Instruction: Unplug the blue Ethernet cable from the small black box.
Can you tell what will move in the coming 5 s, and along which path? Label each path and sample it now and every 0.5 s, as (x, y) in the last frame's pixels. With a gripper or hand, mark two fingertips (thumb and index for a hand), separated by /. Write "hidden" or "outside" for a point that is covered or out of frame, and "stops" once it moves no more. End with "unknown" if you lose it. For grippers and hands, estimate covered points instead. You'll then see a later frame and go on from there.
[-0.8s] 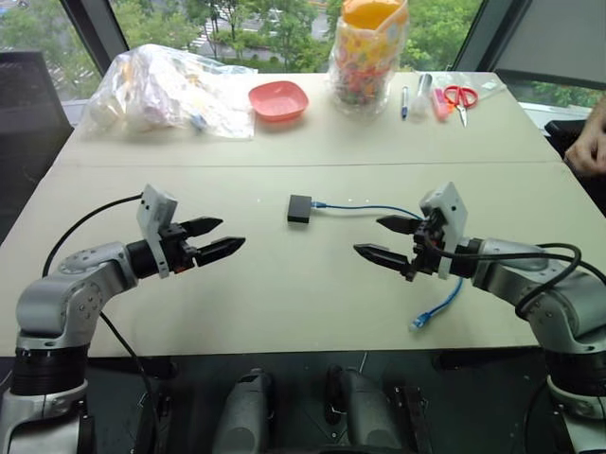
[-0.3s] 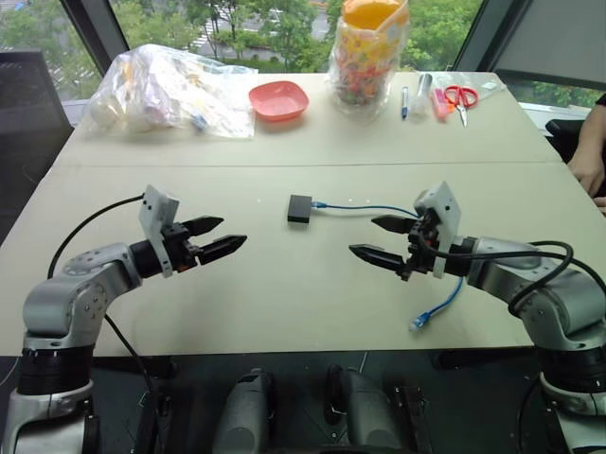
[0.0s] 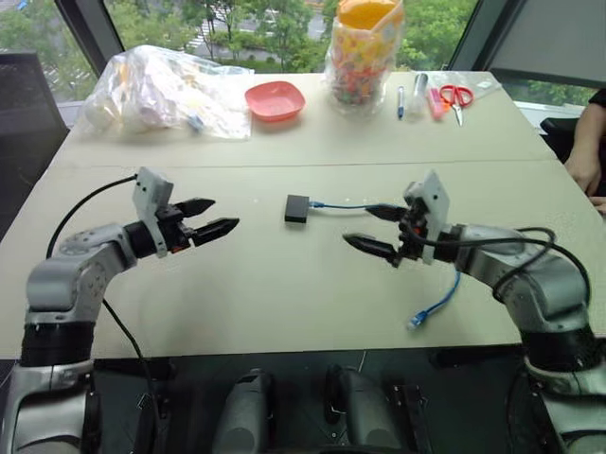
small black box: (299, 209) (291, 209) (291, 184) (292, 159) (285, 148) (275, 141) (280, 155) (284, 156) (288, 158) (270, 153) (286, 167)
blue Ethernet cable: (413, 252) (407, 251) (405, 234) (402, 217) (392, 204) (378, 191) (379, 191) (385, 191) (391, 190) (409, 198) (423, 219)
left gripper: (216, 201)/(240, 219) (205, 210)/(221, 237) (233, 183)/(247, 200) (260, 157)/(274, 163) (274, 149)/(284, 154) (272, 133)/(277, 139) (280, 142)/(282, 149) (284, 143)/(285, 151) (288, 145)/(289, 152) (273, 141)/(274, 148) (286, 156)/(289, 164)
right gripper: (365, 208)/(342, 236) (337, 192)/(317, 214) (328, 169)/(318, 185) (320, 146)/(319, 155) (318, 144)/(312, 150) (317, 151)/(302, 152) (308, 150)/(301, 148) (307, 145)/(302, 145) (305, 139)/(302, 142) (341, 143)/(338, 146) (380, 166)/(365, 168)
human hand on the left: (596, 184)/(585, 195) (582, 173)/(575, 184) (580, 173)/(572, 184) (577, 173)/(569, 184) (577, 173)/(569, 185) (580, 175)/(573, 186) stops
human hand on the right: (590, 199)/(596, 208) (591, 203)/(598, 214) (585, 198)/(592, 208) (579, 192)/(586, 202) (577, 191)/(585, 201) (581, 194)/(588, 204) stops

